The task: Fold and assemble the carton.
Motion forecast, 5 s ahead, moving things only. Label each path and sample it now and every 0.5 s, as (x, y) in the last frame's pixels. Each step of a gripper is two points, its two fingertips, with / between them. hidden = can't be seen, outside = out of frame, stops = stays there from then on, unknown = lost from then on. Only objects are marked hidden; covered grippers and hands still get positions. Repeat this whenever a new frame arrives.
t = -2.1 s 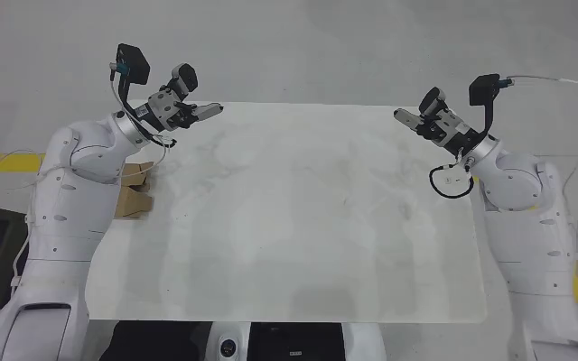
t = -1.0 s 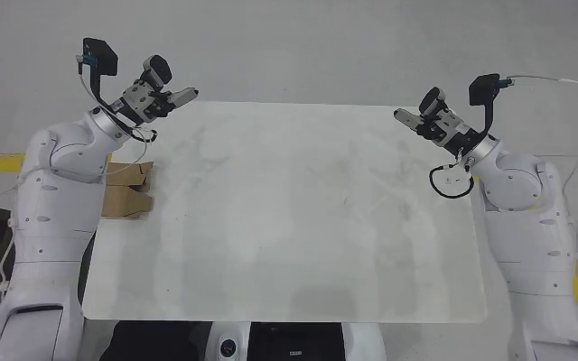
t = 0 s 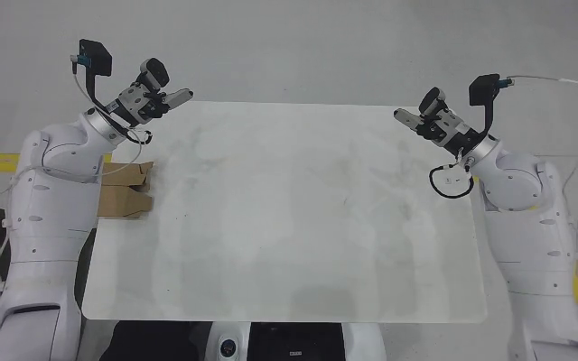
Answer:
brown cardboard carton: (114, 188) (114, 188) (114, 188) (114, 188) (114, 188) (115, 187) (119, 183) (124, 180) (133, 139) (175, 131) (226, 130)
robot's left gripper: (163, 65)/(191, 95) (123, 62)/(156, 83) (97, 85)/(127, 91) (65, 111)/(83, 95) (42, 146)/(67, 123) (50, 168)/(82, 149) (66, 170)/(92, 159) (82, 150)/(82, 150) (86, 108)/(86, 108) (121, 68)/(122, 68) (182, 66)/(182, 67)

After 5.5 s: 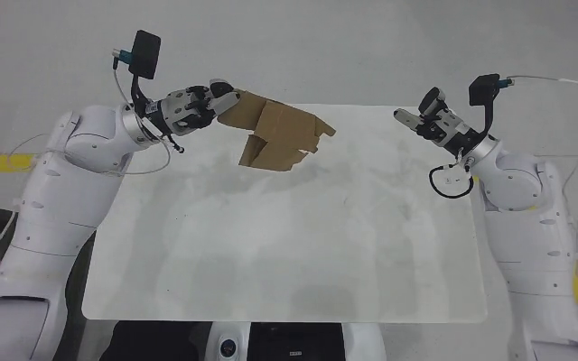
brown cardboard carton: (276, 130) (287, 151) (293, 167) (296, 174) (296, 179) (297, 178) (305, 158) (315, 128) (316, 127) (317, 125) (314, 131)
robot's left gripper: (240, 95)/(240, 95) (262, 117)/(262, 118) (276, 138)/(276, 138) (279, 144)/(280, 144) (279, 148)/(279, 149) (279, 145)/(279, 153) (250, 101)/(250, 155) (264, 124)/(266, 176) (275, 136)/(273, 181) (280, 153)/(280, 157) (277, 154)/(277, 154)
robot's right gripper: (395, 114)/(421, 93) (370, 147)/(383, 111) (335, 174)/(341, 122) (311, 189)/(309, 143) (299, 181)/(298, 162) (297, 172)/(297, 171) (311, 145)/(311, 144) (335, 112)/(335, 112) (333, 114)/(332, 113) (335, 110)/(335, 110) (349, 111)/(339, 104)

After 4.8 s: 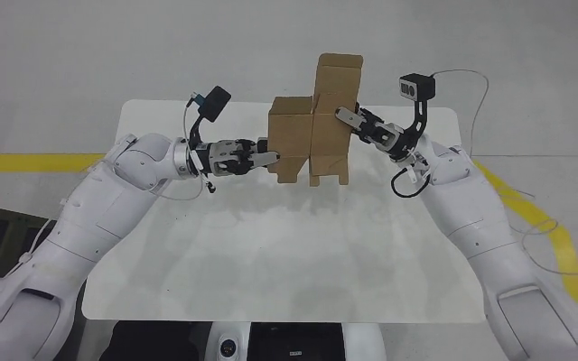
brown cardboard carton: (317, 125) (309, 141) (301, 167) (297, 182) (298, 185) (298, 187) (305, 162) (302, 139) (300, 132) (295, 131) (292, 130)
robot's left gripper: (280, 156)/(280, 156) (275, 157)/(275, 157) (263, 180)/(263, 180) (259, 188)/(259, 188) (262, 194)/(262, 194) (262, 192)/(262, 192) (250, 152)/(239, 149) (255, 144)/(252, 140) (257, 144)/(249, 134) (250, 134)/(235, 121) (254, 133)/(245, 113)
robot's right gripper: (336, 109)/(336, 109) (364, 115)/(346, 105) (347, 147)/(339, 143) (337, 170)/(327, 167) (324, 170)/(320, 168) (317, 171)/(317, 171) (327, 149)/(327, 149) (323, 129)/(323, 129) (321, 122)/(320, 122) (315, 125)/(315, 125) (312, 122)/(312, 122)

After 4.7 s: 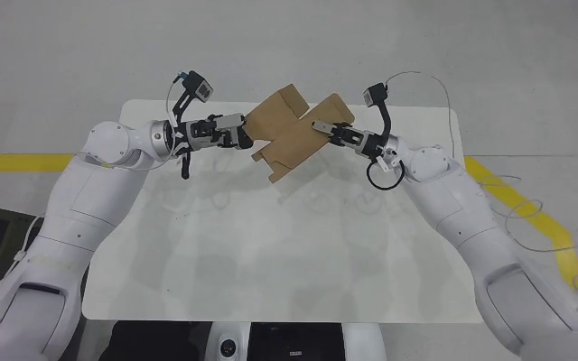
brown cardboard carton: (292, 132) (293, 129) (293, 130) (293, 130) (292, 132) (286, 140) (280, 148) (284, 160) (286, 165) (291, 165) (296, 165)
robot's left gripper: (253, 134)/(241, 118) (256, 132)/(250, 114) (259, 131)/(259, 122) (261, 132)/(261, 127) (261, 130)/(261, 129) (258, 127)/(258, 127) (263, 151)/(263, 151) (266, 164)/(266, 164) (268, 168)/(268, 168) (269, 170)/(269, 170) (269, 172)/(269, 173)
robot's right gripper: (312, 123)/(312, 123) (313, 121)/(313, 121) (313, 121)/(313, 121) (312, 122)/(312, 122) (315, 120)/(315, 121) (347, 121)/(346, 115) (311, 152)/(308, 141) (308, 151)/(308, 144) (297, 154)/(298, 148) (285, 162)/(285, 157) (284, 163)/(284, 163)

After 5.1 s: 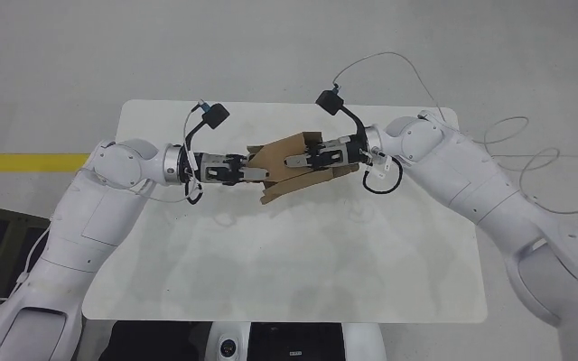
brown cardboard carton: (297, 165) (300, 158) (296, 154) (294, 154) (294, 154) (295, 159) (289, 176) (287, 180) (308, 156) (320, 143) (312, 150)
robot's left gripper: (268, 169)/(268, 175) (261, 162)/(250, 174) (262, 165)/(237, 171) (268, 162)/(249, 175) (266, 154)/(248, 171) (258, 146)/(245, 156) (260, 145)/(248, 156) (264, 151)/(250, 164) (254, 131)/(248, 154) (257, 132)/(253, 154) (264, 140)/(259, 160)
robot's right gripper: (284, 162)/(284, 162) (288, 154)/(288, 154) (285, 148)/(285, 148) (271, 160)/(271, 160) (276, 157)/(276, 157) (286, 155)/(286, 155) (278, 180)/(278, 180) (273, 184)/(273, 184) (304, 146)/(304, 146) (315, 133)/(315, 133) (303, 144)/(303, 144)

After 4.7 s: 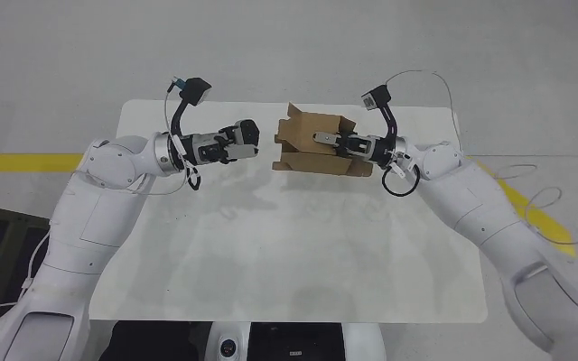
brown cardboard carton: (320, 143) (308, 152) (302, 153) (300, 149) (298, 144) (292, 139) (291, 139) (290, 141) (302, 146) (317, 162) (315, 171)
robot's left gripper: (258, 131)/(254, 152) (269, 148)/(264, 169) (268, 145)/(264, 168) (269, 150)/(266, 173) (276, 163)/(273, 190) (278, 170)/(276, 196) (277, 169)/(273, 194) (277, 171)/(271, 196) (265, 157)/(258, 178) (245, 143)/(249, 153) (248, 153)/(266, 167)
robot's right gripper: (313, 135)/(313, 135) (299, 143)/(299, 143) (294, 148)/(294, 148) (292, 146)/(292, 146) (292, 136)/(292, 136) (287, 134)/(287, 134) (283, 142)/(283, 142) (278, 151)/(277, 151) (294, 143)/(294, 143) (312, 161)/(311, 161) (313, 172)/(312, 172)

